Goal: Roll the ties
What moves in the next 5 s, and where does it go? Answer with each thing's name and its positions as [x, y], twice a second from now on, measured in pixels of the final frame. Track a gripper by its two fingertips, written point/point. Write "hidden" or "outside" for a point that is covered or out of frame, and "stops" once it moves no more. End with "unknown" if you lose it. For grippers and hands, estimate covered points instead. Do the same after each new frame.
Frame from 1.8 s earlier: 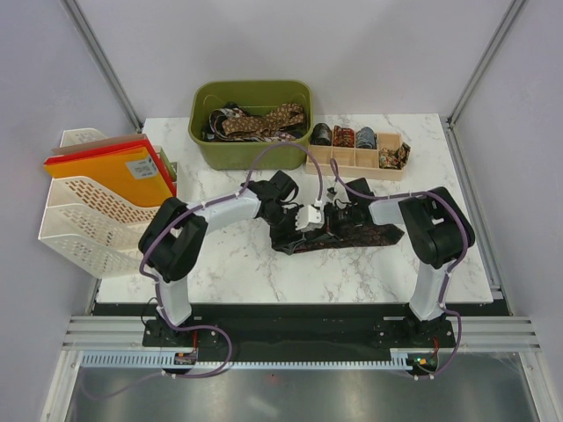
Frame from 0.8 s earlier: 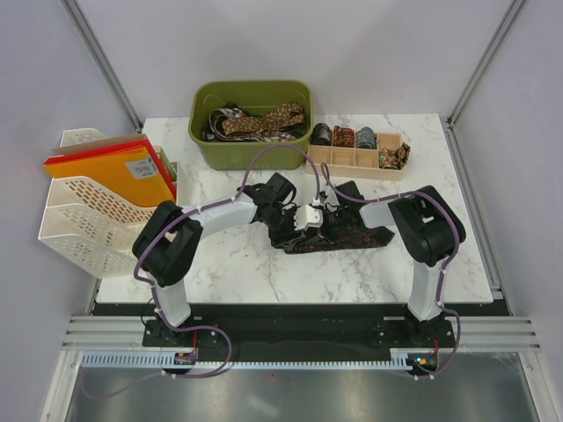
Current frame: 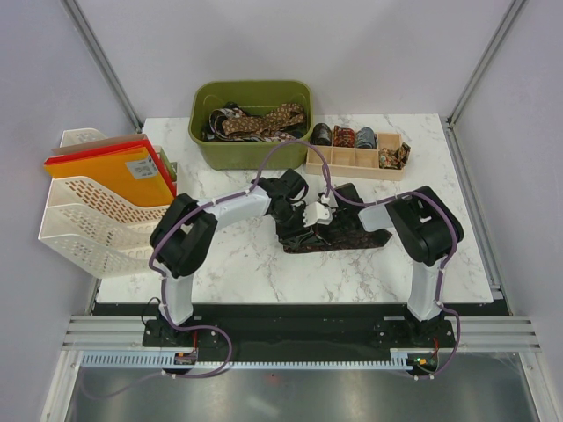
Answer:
robot's left gripper: [295, 237]/[296, 248] [297, 239]/[298, 249] [298, 239]/[298, 249] [298, 239]/[298, 249] [298, 236]/[298, 253] [288, 227]/[290, 250] [293, 233]/[293, 247] [295, 237]/[296, 247] [299, 238]/[300, 248] stops
robot's right gripper: [297, 245]/[297, 245] [302, 243]/[305, 245] [302, 237]/[307, 241] [302, 239]/[302, 239] [307, 240]/[307, 240] [311, 242]/[311, 242] [299, 243]/[299, 243] [294, 244]/[294, 244] [301, 241]/[302, 242] [303, 235]/[308, 241] [300, 236]/[305, 241]

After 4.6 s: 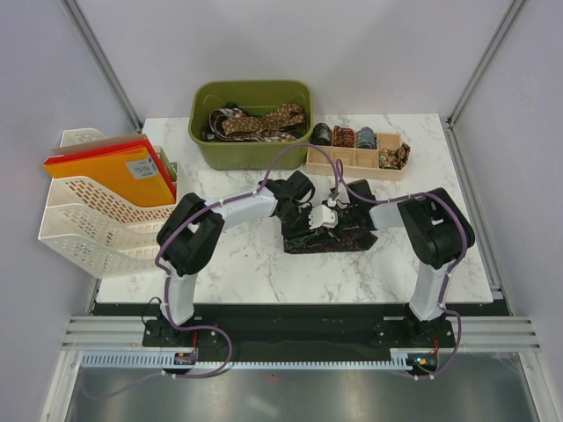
robot's left gripper: [300, 238]/[300, 248] [299, 239]/[299, 249] [298, 239]/[299, 249] [299, 239]/[299, 249] [298, 239]/[299, 249] [292, 236]/[293, 253] [283, 229]/[285, 252] [298, 233]/[294, 259] [297, 242]/[295, 252] [293, 238]/[291, 256] [295, 238]/[293, 252]
robot's right gripper: [302, 235]/[308, 241] [300, 237]/[304, 241] [301, 239]/[301, 239] [300, 235]/[305, 240] [298, 241]/[301, 243] [301, 246]/[301, 246] [303, 247]/[303, 247] stops

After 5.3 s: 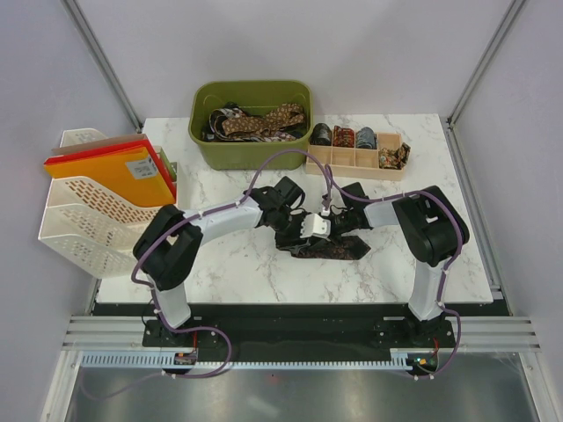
robot's left gripper: [300, 239]/[298, 252] [303, 241]/[303, 253] [304, 243]/[304, 254] [306, 243]/[306, 254] [306, 243]/[306, 254] [306, 243]/[306, 262] [300, 239]/[300, 263] [310, 239]/[310, 255] [315, 238]/[317, 252] stops
robot's right gripper: [306, 249]/[306, 249] [306, 249]/[306, 249] [312, 243]/[317, 246] [315, 237]/[320, 241] [316, 244]/[316, 244] [321, 249]/[321, 249] [322, 250]/[322, 250] [317, 250]/[317, 250] [314, 248]/[314, 248] [321, 243]/[322, 244] [332, 235]/[333, 235]

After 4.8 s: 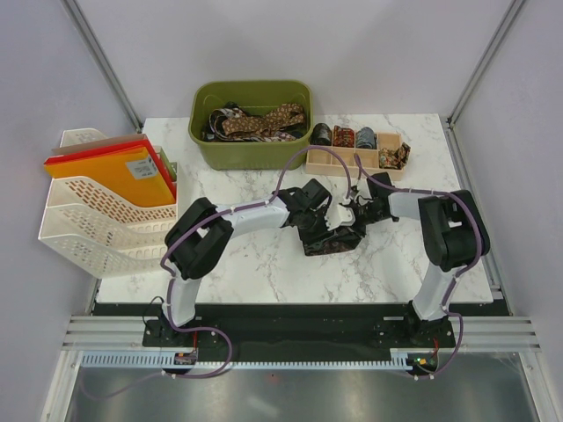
dark patterned tie: [332, 243] [332, 244] [331, 246] [328, 248] [323, 246] stops
robot's left gripper: [316, 238]/[319, 249] [316, 240]/[318, 251] [316, 242]/[316, 253] [312, 243]/[313, 254] [306, 241]/[308, 252] [306, 241]/[308, 251] [305, 241]/[307, 251] [305, 241]/[307, 251] [305, 241]/[307, 251] [305, 238]/[307, 253] [292, 233]/[294, 260]
robot's right gripper: [329, 238]/[329, 238] [332, 243]/[333, 244] [328, 234]/[335, 241] [319, 240]/[324, 245] [315, 240]/[315, 240] [316, 238]/[321, 242] [316, 243]/[321, 247] [314, 239]/[319, 244] [316, 245]/[316, 245] [318, 248]/[318, 248] [319, 248]/[319, 248]

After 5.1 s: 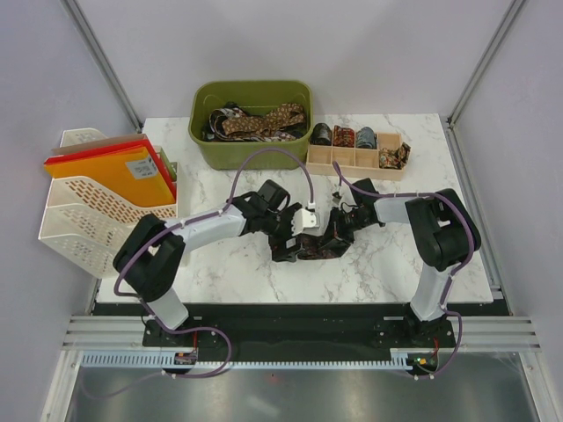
robot's left gripper: [294, 234]/[296, 260] [306, 237]/[306, 256] [318, 238]/[320, 253] [318, 240]/[321, 252] [321, 240]/[323, 252] [321, 240]/[322, 252] [321, 240]/[321, 252] [321, 240]/[321, 252] [318, 240]/[318, 256] [320, 239]/[320, 258] [324, 237]/[323, 260]
robot's right gripper: [319, 248]/[319, 248] [318, 249]/[318, 249] [317, 249]/[317, 249] [319, 247]/[319, 247] [329, 242]/[332, 245] [326, 236]/[332, 242] [323, 237]/[330, 243] [323, 242]/[325, 245] [325, 247]/[325, 247] [330, 249]/[330, 249] [332, 251]/[332, 251]

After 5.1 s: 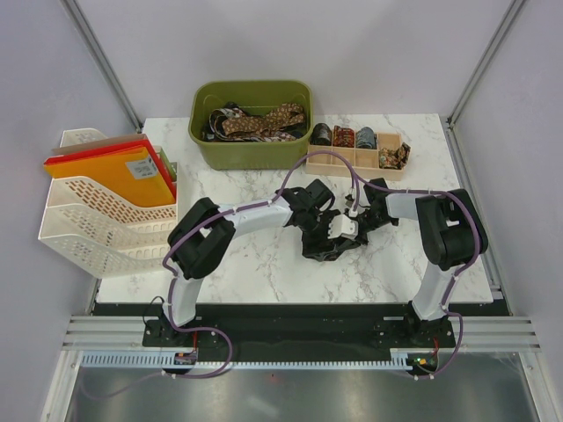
dark patterned tie: [329, 248] [329, 248] [329, 248] [329, 248] [328, 248] [327, 249] [327, 249] [326, 249] [326, 249] [327, 245] [333, 233]
robot's left gripper: [325, 238]/[322, 260] [325, 239]/[322, 261] [325, 232]/[321, 260] [329, 238]/[322, 263] [327, 240]/[324, 255] [325, 242]/[324, 256] [325, 242]/[325, 256] [325, 243]/[325, 256] [324, 243]/[324, 256] [322, 240]/[322, 255] [300, 225]/[307, 250]
robot's right gripper: [333, 251]/[333, 251] [333, 250]/[333, 250] [333, 250]/[333, 250] [333, 250]/[333, 250] [334, 249]/[334, 249] [341, 227]/[352, 234] [336, 237]/[353, 247] [330, 241]/[344, 248] [331, 243]/[332, 244] [333, 241]/[333, 241] [343, 217]/[343, 217]

